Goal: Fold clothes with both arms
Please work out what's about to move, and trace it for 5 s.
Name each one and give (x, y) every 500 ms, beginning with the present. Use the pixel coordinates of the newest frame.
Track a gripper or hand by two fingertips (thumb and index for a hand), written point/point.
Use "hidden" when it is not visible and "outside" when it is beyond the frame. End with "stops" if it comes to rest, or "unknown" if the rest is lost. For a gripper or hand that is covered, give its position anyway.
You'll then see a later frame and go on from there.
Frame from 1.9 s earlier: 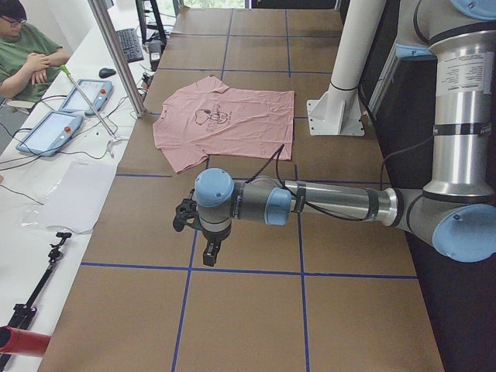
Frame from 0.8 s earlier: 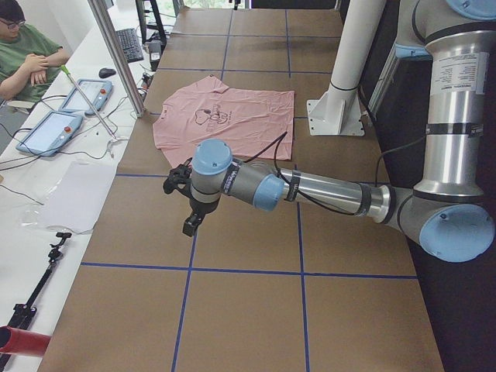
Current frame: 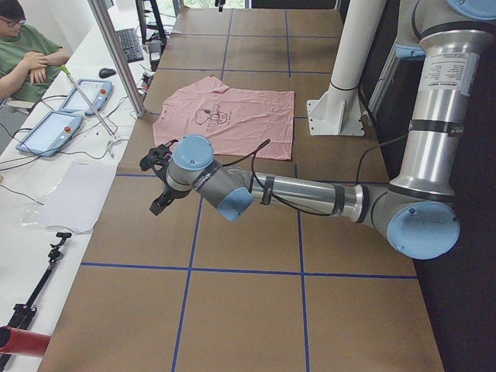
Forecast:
hand on the left: (42, 53)/(48, 59) (43, 54)/(48, 59) (43, 54)/(49, 60) (43, 54)/(49, 60) (43, 54)/(49, 60) (43, 54)/(50, 60) (44, 54)/(50, 60) (44, 54)/(51, 60) (45, 56)/(51, 61) (47, 58)/(53, 63) (54, 62)/(59, 67)
hand on the right: (29, 76)/(32, 83) (31, 76)/(33, 83) (32, 77)/(34, 84) (32, 77)/(34, 84) (32, 77)/(34, 84) (32, 77)/(34, 84) (32, 78)/(35, 85) (32, 78)/(35, 85) (33, 79)/(36, 85) (32, 75)/(34, 82) (24, 60)/(23, 68)
robot's left gripper: (160, 208)/(180, 189) (170, 199)/(188, 179) (174, 193)/(191, 174) stops
robot's right gripper: (219, 15)/(216, 10) (217, 43)/(217, 37) (213, 68)/(214, 64) (205, 76)/(207, 71) (206, 79)/(208, 75) (207, 79)/(208, 74) (207, 78)/(209, 74) (208, 78)/(209, 74) (209, 77)/(209, 77) (208, 76)/(208, 76) (205, 84)/(205, 84)

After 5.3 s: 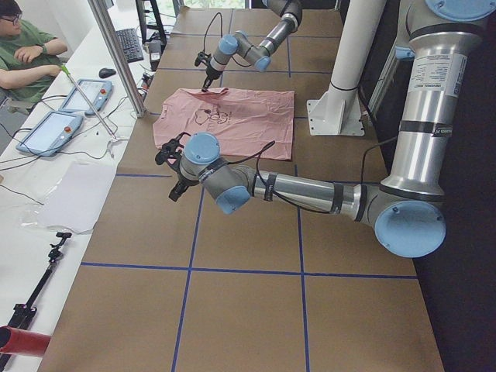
hand on the left: (59, 65)/(62, 70) (65, 52)/(68, 58) (60, 56)/(63, 59) (54, 60)/(58, 62) (53, 56)/(57, 59) stops
hand on the right: (19, 50)/(15, 59) (7, 28)/(1, 34) outside outside outside outside outside outside outside outside outside
robot's left gripper: (176, 195)/(193, 176) (176, 195)/(193, 176) (177, 194)/(192, 174) (181, 177)/(187, 160) (177, 173)/(180, 160) (177, 173)/(180, 161) (177, 174)/(180, 164) (177, 174)/(179, 166) (178, 174)/(180, 167) (179, 170)/(180, 169) (178, 156)/(178, 155)
robot's right gripper: (203, 91)/(203, 91) (201, 92)/(202, 91) (196, 88)/(199, 80) (197, 59)/(196, 51) (201, 49)/(200, 41) stops

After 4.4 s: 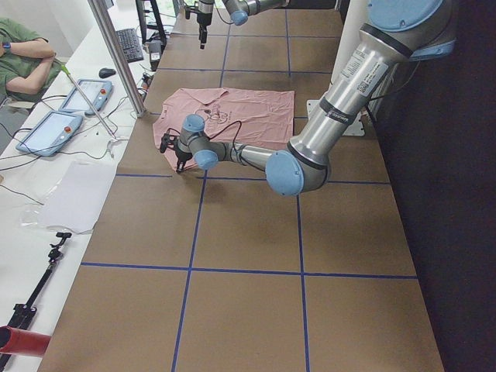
robot's left gripper: (179, 172)/(180, 169) (179, 162)/(179, 161) (181, 138)/(181, 137) (192, 126)/(192, 126) (195, 128)/(197, 117) (214, 132)/(217, 117) (252, 139)/(254, 123) (279, 156)/(278, 141) (285, 162)/(284, 152) (289, 161)/(289, 153) (290, 161)/(289, 154)
robot's right gripper: (202, 49)/(201, 41) (202, 49)/(201, 41) (202, 49)/(201, 41) (202, 49)/(201, 41) (206, 53)/(204, 45) (236, 72)/(237, 65) (281, 86)/(281, 78) (288, 86)/(288, 80) stops

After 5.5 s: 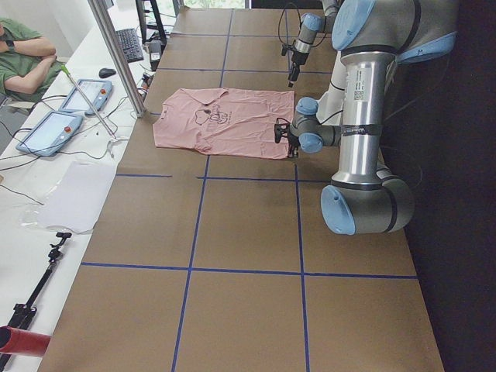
pink printed T-shirt: (225, 123) (225, 123) (225, 122) (225, 122) (225, 122) (225, 122) (226, 120) (228, 117) (231, 114) (229, 119) (226, 124)
robot's left gripper: (290, 158)/(289, 155) (290, 154)/(289, 154) (289, 151)/(289, 151) (289, 150)/(289, 150) (289, 150)/(289, 150) (289, 150)/(289, 150) (290, 150)/(290, 149) (290, 144)/(290, 144) (301, 111)/(301, 110) (285, 94)/(285, 93) (239, 107)/(239, 107)
robot's right gripper: (290, 87)/(289, 81) (290, 90)/(291, 83) (289, 92)/(292, 87) (291, 93)/(294, 88) (295, 94)/(298, 90) (294, 95)/(297, 91) (293, 94)/(294, 93) (289, 89)/(289, 89) (292, 59)/(292, 58) (286, 47)/(286, 47) (249, 58)/(249, 58)

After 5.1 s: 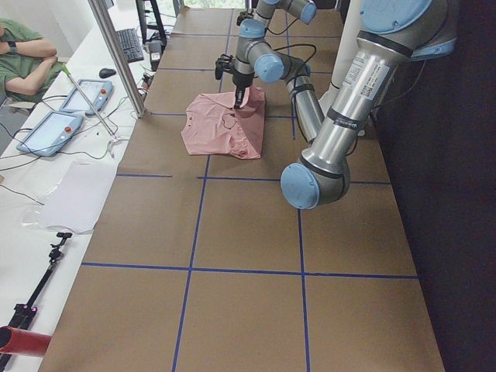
pink printed T-shirt: (226, 125) (223, 125) (221, 125) (221, 126) (220, 126) (220, 126) (220, 126) (220, 126) (220, 126) (220, 126) (211, 134)
robot's left gripper: (235, 109)/(235, 109) (207, 123)/(207, 123) (193, 140)/(193, 140) (193, 152)/(193, 151) (195, 151)/(197, 143) (220, 152)/(224, 136) (247, 156)/(247, 145) (251, 156)/(250, 148) (250, 157)/(250, 151) (247, 155)/(247, 155) (217, 170)/(217, 170)
robot's right gripper: (246, 60)/(246, 59) (220, 69)/(220, 69) (205, 81)/(205, 81) (203, 84)/(203, 84) (200, 86)/(203, 81) (203, 82)/(207, 73) (205, 80)/(209, 71) stops

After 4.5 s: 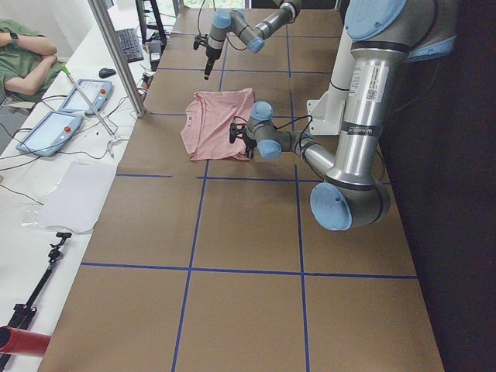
pink printed T-shirt: (220, 126) (211, 134) (202, 143) (198, 148) (197, 150) (197, 150) (197, 150) (197, 150) (199, 147) (204, 142) (210, 136)
robot's left gripper: (247, 155)/(247, 155) (217, 171)/(217, 170) (171, 176)/(171, 176) (150, 181)/(151, 179) (150, 183)/(158, 172) (150, 182)/(161, 167) stops
robot's right gripper: (206, 79)/(209, 70) (206, 79)/(210, 70) (206, 79)/(210, 70) (206, 80)/(210, 70) (201, 91)/(207, 83) (200, 109)/(204, 103) (202, 117)/(206, 111) (204, 119)/(207, 113) (206, 118)/(207, 116) (206, 117)/(207, 117) (215, 109)/(215, 109)

